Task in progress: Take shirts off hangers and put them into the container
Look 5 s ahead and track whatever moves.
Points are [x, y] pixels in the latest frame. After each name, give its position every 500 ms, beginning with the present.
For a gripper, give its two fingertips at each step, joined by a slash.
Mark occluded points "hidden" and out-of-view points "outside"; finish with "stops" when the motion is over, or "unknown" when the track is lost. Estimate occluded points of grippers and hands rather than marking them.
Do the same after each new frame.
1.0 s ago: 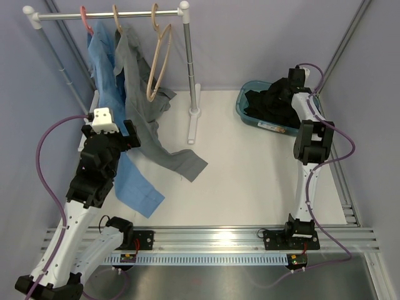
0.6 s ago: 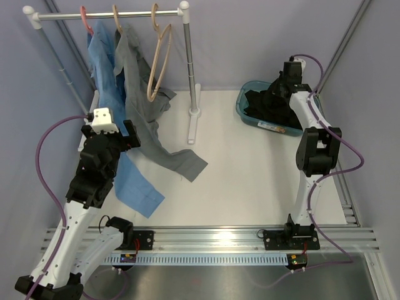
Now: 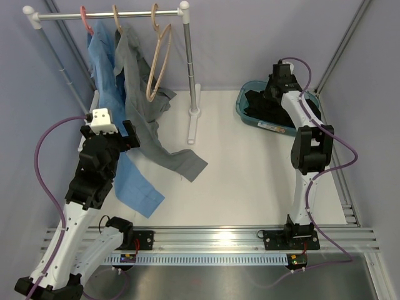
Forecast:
robot's right gripper: [267, 96]/[269, 96] [272, 72]/[289, 79] [280, 93]/[282, 94] [283, 90]/[283, 90] [265, 107]/[265, 107] [259, 108]/[268, 111] [292, 82]/[308, 92] [313, 121]/[323, 136] [314, 122]/[320, 133] [317, 125]/[318, 125] [296, 90]/[296, 90]

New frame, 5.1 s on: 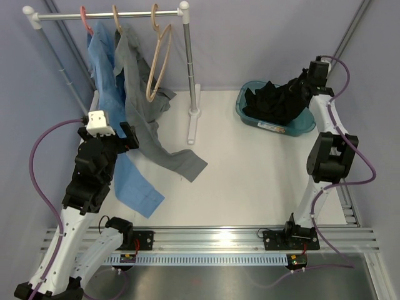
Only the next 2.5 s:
robot's left gripper: [107, 130]/[133, 126] [107, 130]/[133, 126] [106, 130]/[133, 127] [83, 138]/[112, 134] [59, 167]/[90, 162] [64, 178]/[93, 171]
robot's right gripper: [293, 89]/[293, 89] [283, 115]/[286, 118] [294, 91]/[309, 100] [325, 83]/[349, 98] [334, 139]/[363, 148] [320, 146]/[347, 151]

